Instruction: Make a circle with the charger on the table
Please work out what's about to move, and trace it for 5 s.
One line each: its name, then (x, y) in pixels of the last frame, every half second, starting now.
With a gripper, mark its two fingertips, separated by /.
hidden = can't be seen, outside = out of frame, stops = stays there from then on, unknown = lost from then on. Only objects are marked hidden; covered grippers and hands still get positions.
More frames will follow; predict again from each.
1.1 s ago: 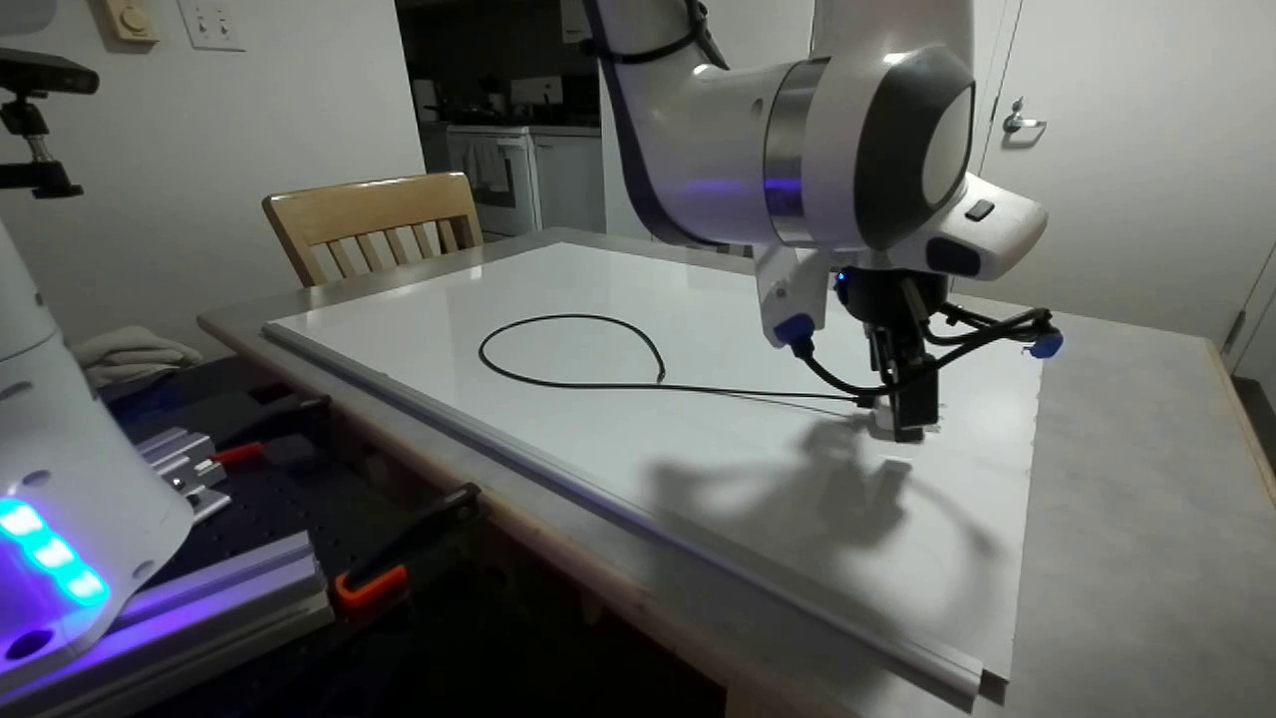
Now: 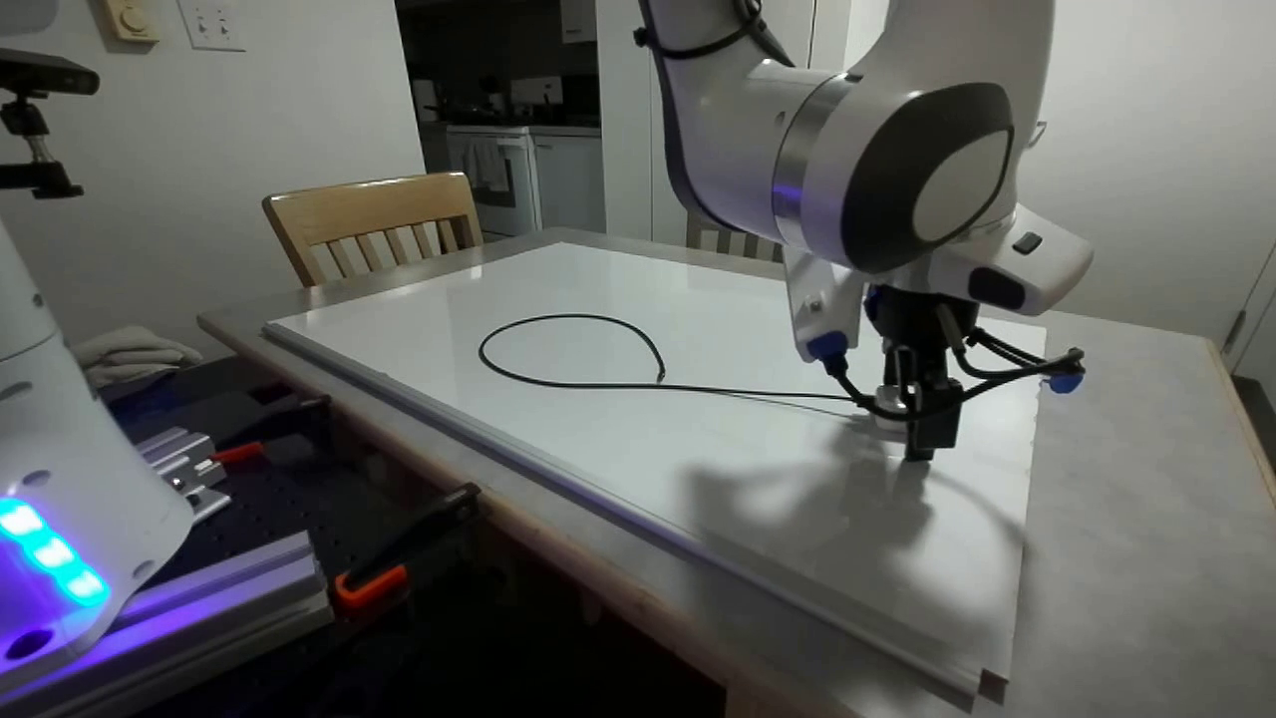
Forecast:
white charger with black cable: (678, 375) (681, 378) (684, 381) (679, 374) (674, 365) (674, 364) (669, 356) (658, 342) (653, 339) (643, 335) (626, 340)
gripper: (918, 449)/(894, 382) (925, 440)/(910, 396) (927, 431)/(909, 394) (915, 400)/(892, 370) (902, 379)/(879, 351) (902, 380)/(879, 352) (898, 351)/(872, 326) (845, 304)/(816, 285) (844, 305)/(814, 287) (808, 289)/(777, 275) (764, 294)/(731, 282)

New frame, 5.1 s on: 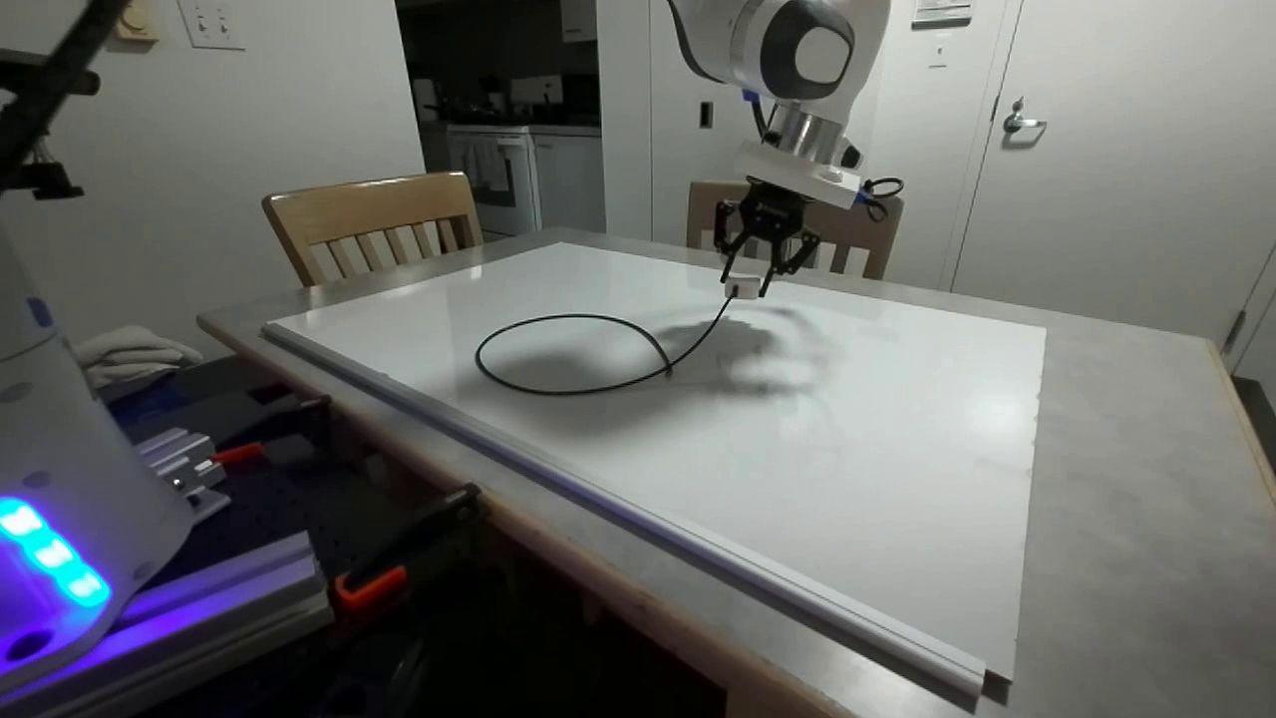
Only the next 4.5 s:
white charger with black cable: (622, 341) (622, 341) (614, 333) (611, 333) (607, 333) (602, 333) (590, 333) stops
gripper: (761, 293)/(728, 282) (761, 293)/(728, 282) (739, 280)/(707, 273) (715, 272)/(687, 269) (704, 277)/(677, 275) (695, 278)/(670, 275) (645, 275)/(624, 272) (625, 282)/(611, 279) (630, 290)/(618, 288) (646, 278)/(627, 276)

